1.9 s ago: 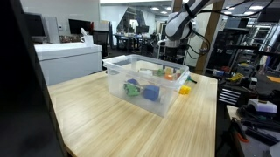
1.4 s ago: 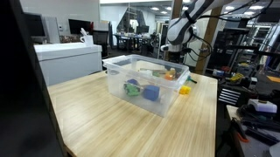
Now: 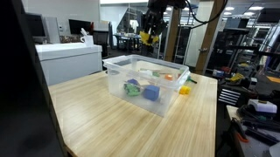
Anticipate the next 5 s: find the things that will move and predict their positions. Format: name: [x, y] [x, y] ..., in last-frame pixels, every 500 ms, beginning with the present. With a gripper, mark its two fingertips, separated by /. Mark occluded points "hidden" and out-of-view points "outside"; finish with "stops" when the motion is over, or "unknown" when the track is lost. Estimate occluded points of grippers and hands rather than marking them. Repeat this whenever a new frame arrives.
long yellow brick: [149, 38] [144, 71] [140, 100] stops
rounded orange block: [169, 77] [169, 77] [169, 77] [169, 77] [169, 77] [169, 77] [169, 74] [159, 51] [149, 48] [134, 87] [131, 90]
gripper: [145, 40]/[149, 43] [148, 44]/[157, 49] [162, 48]/[167, 53] [169, 64]/[167, 69] [169, 72]/[164, 77] [171, 75]/[167, 80] [171, 77]/[168, 79] [154, 48]/[151, 49] [149, 39]/[149, 39] [160, 44]/[158, 46] [175, 55]/[176, 57]

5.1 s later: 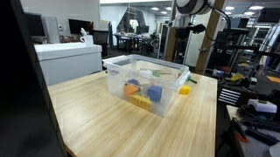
gripper: [178, 56]/[180, 59] [185, 63]/[184, 68] [185, 68]/[183, 73] [184, 71]/[182, 75] [180, 74]/[180, 75] [174, 68]/[174, 68] [177, 67]/[175, 70] [179, 69]/[176, 76] [177, 74]/[175, 80] [174, 76]/[172, 80] [172, 76]/[171, 79]

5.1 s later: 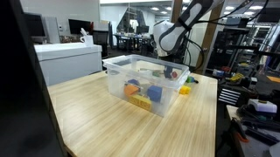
small red block: [174, 75] [165, 56] [155, 40] [162, 87] [163, 91] stops
lime green block: hidden hidden hidden hidden hidden hidden hidden [182, 75] [177, 67] [168, 64] [154, 77]
gripper: [172, 76]/[170, 79] [163, 59]/[161, 62] [148, 39]/[146, 42] [151, 45]/[151, 50] [172, 45]/[171, 50] [188, 62]/[188, 66] [184, 70]/[186, 76] [184, 71]/[186, 76] [182, 67]/[183, 71] [165, 47]/[165, 51] [155, 36]/[158, 41]

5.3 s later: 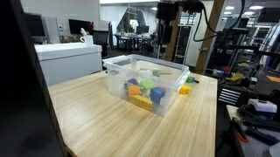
green, blue and black toy piece: [191, 80] [191, 80] [191, 80] [191, 80] [191, 80] [192, 79] [192, 79] [192, 79] [192, 79] [186, 75] [168, 65]
gripper: [159, 45]/[162, 52] [179, 51]/[179, 56] [191, 69]/[194, 74] [189, 75]/[192, 82] [189, 73]/[190, 80] [192, 72]/[192, 80] [192, 74]/[189, 81] [194, 76]/[191, 81] [193, 79]/[192, 81] [192, 79]/[190, 81] [169, 66]/[168, 68]

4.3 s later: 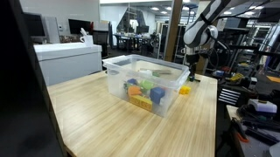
clear plastic bin: [146, 82] [146, 82] [143, 84] [140, 86] stops
long yellow brick: [141, 102] [141, 102] [139, 105] stops
rounded orange block: [134, 91] [134, 91] [132, 95] [131, 98] stops
lime green block: [147, 84] [147, 84] [144, 89] [142, 92] stops
green, blue and black toy piece: [192, 79] [174, 68] [158, 50] [157, 61] [162, 85] stops
small yellow block: [185, 90] [185, 90] [185, 90] [185, 90] [185, 90] [185, 90] [185, 90] [185, 90] [183, 90] [178, 89] [171, 75]
large blue block: [157, 95] [157, 95] [154, 97] [152, 99] stops
gripper: [193, 79]/[192, 81] [175, 70]/[174, 73] [158, 54]/[159, 57] [158, 53]/[160, 56] [159, 49]/[161, 51] [174, 61]/[175, 65] [183, 77]/[189, 84] [186, 81]/[193, 89] [183, 85]/[188, 91] [183, 85]/[185, 88] [179, 72]/[180, 75]

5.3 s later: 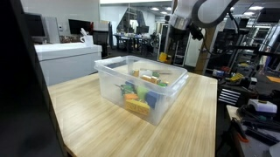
small yellow block: [164, 58] [146, 56] [131, 71] [117, 87] [114, 90] stops
multicoloured block stack: [156, 80] [156, 80] [156, 80] [156, 80] [156, 80] [156, 80] [156, 80] [158, 73] [155, 62] [146, 55] [143, 70]
gripper: [168, 57]/[168, 59] [151, 50]/[152, 53] [150, 42]/[149, 47] [167, 57]/[163, 62] [163, 72]/[159, 78] [158, 74]/[154, 80] [159, 81]/[155, 86] [159, 75]/[158, 78] [160, 61]/[160, 63] [145, 46]/[145, 48] [147, 51]/[147, 55]

